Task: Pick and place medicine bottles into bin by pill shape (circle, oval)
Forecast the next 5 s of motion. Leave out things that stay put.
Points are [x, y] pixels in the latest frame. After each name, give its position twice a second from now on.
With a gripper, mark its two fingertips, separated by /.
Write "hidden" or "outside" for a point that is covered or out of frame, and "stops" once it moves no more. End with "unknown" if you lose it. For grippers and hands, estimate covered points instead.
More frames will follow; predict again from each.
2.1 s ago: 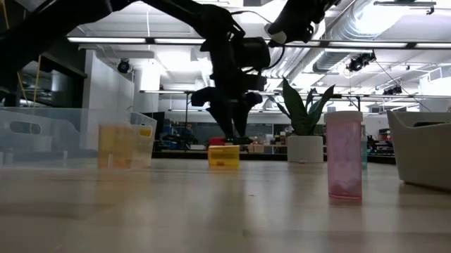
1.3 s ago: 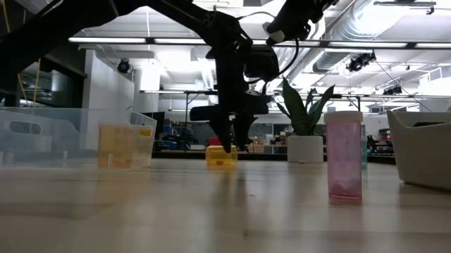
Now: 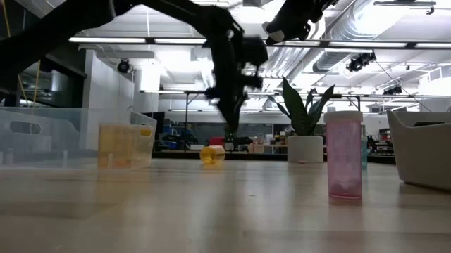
yellow pill bottle: [212, 155] [222, 155] [221, 155] [221, 155] [224, 155] [225, 140] [220, 103] [215, 66] [220, 48] [230, 46] [231, 45]
white bottle cap: [273, 32] [273, 35] [273, 38] [272, 41] [272, 43] [270, 41] [266, 34] [262, 27] [255, 24] [252, 38] [270, 115]
robot's left gripper: [233, 120]/[231, 122] [224, 118]/[230, 114] [215, 115]/[227, 110] [212, 138]/[229, 131] [213, 150]/[231, 145] [214, 157]/[229, 154] [216, 155]/[226, 153] [214, 85]/[221, 80] [211, 54]/[214, 47] [224, 62]/[227, 56] [227, 58]/[230, 53]
robot's right gripper: [268, 33]/[268, 43] [266, 37]/[268, 46] [266, 41]/[269, 50] [265, 45]/[269, 53] [265, 45]/[269, 53] [265, 45]/[269, 53] [265, 45]/[269, 53] [259, 35]/[262, 45] [243, 15]/[245, 31] [243, 23]/[245, 41] [234, 28]/[236, 45]

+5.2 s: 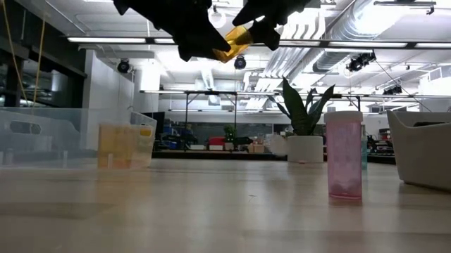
yellow pill bottle: [232, 44] [233, 42] [234, 40] [241, 43] [273, 71] [304, 115] [328, 150] [323, 151] stops
white bottle cap: [278, 145] [285, 157] [290, 167] stops
robot's left gripper: [227, 59]/[229, 53] [218, 75]/[220, 68] [228, 60]/[232, 53] [230, 57]/[234, 50] [203, 59]/[206, 52] [193, 16]/[198, 5] stops
robot's right gripper: [234, 28]/[236, 45] [244, 28]/[246, 43] [245, 29]/[244, 45] [242, 43]/[242, 44] [279, 79]/[279, 79] [325, 136]/[325, 136] [328, 143]/[328, 143] [313, 112]/[306, 117] [282, 112]/[292, 120] [281, 149]/[301, 153] [273, 155]/[297, 157]

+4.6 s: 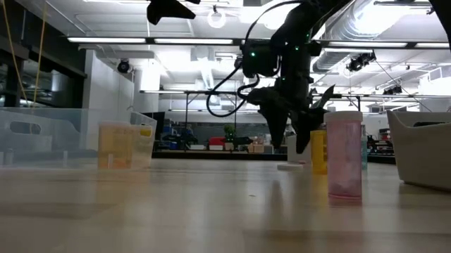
white bottle cap: [290, 167] [291, 167] [292, 167] [307, 142] [331, 102] [323, 126] [322, 129] stops
robot's right gripper: [277, 149]/[298, 153] [274, 162]/[298, 163] [280, 169]/[301, 169] [280, 153]/[294, 153] [326, 102]/[336, 106] [318, 126]/[331, 127] [319, 132]/[332, 133] [316, 135]/[330, 135] [312, 129]/[330, 131] [311, 94]/[322, 101] [311, 120]/[312, 120]

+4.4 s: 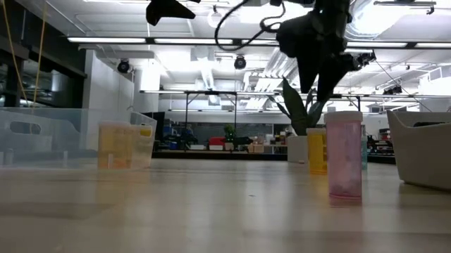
robot's right gripper: [306, 95]/[320, 102] [312, 115]/[312, 115] [315, 128]/[315, 128] [314, 136]/[314, 136] [323, 126]/[323, 126] [322, 127]/[322, 127] [323, 134]/[323, 134] [320, 124]/[320, 124] [312, 131]/[312, 131] [329, 126]/[329, 126] [324, 129]/[324, 129]

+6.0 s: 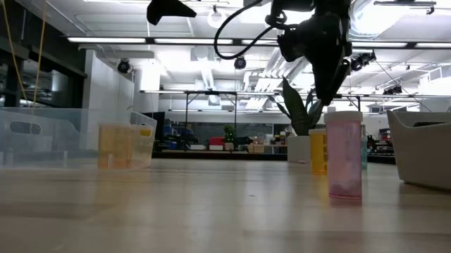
yellow pill bottle: [322, 151] [322, 151] [322, 151] [310, 136] [187, 90] [137, 81] [135, 97] [132, 113] [132, 117] stops
white bottle cap: [321, 131] [321, 131] [321, 131] [311, 116] [195, 75] [148, 68] [147, 83] [145, 98] [141, 101] stops
robot's left gripper: [195, 15]/[201, 2] [195, 15]/[201, 2] outside outside outside outside outside outside outside outside [152, 13]/outside
robot's right gripper: [320, 101]/[326, 107] [316, 125]/[332, 131] [313, 139]/[329, 143] [301, 120]/[312, 126] [180, 51]/[189, 63] [122, 86]/[135, 96] [127, 93]/[139, 102] [138, 99]/[148, 110] [136, 89]/[148, 104] [188, 67]/[190, 79] [254, 70]/[259, 85]

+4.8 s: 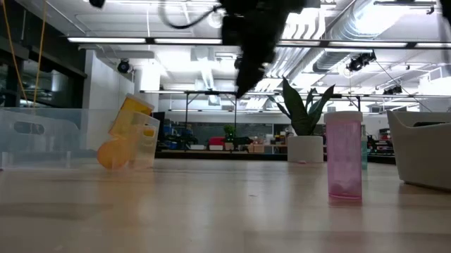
amber pill bottle: hidden hidden hidden hidden hidden hidden hidden hidden hidden [48, 4] [129, 12]
robot's left gripper: outside [157, 39]/[159, 19] [169, 16]/outside [158, 9]/outside outside outside outside outside outside outside [149, 18]/[143, 4]
robot's right gripper: [239, 86]/[240, 97] [263, 42]/[268, 63] [254, 17]/[258, 40] [254, 16]/[258, 40] [255, 17]/[259, 41] [257, 23]/[261, 44] [257, 24]/[261, 45] [258, 25]/[262, 46] [257, 28]/[262, 48] [257, 28]/[262, 48] [248, 10]/[251, 33]

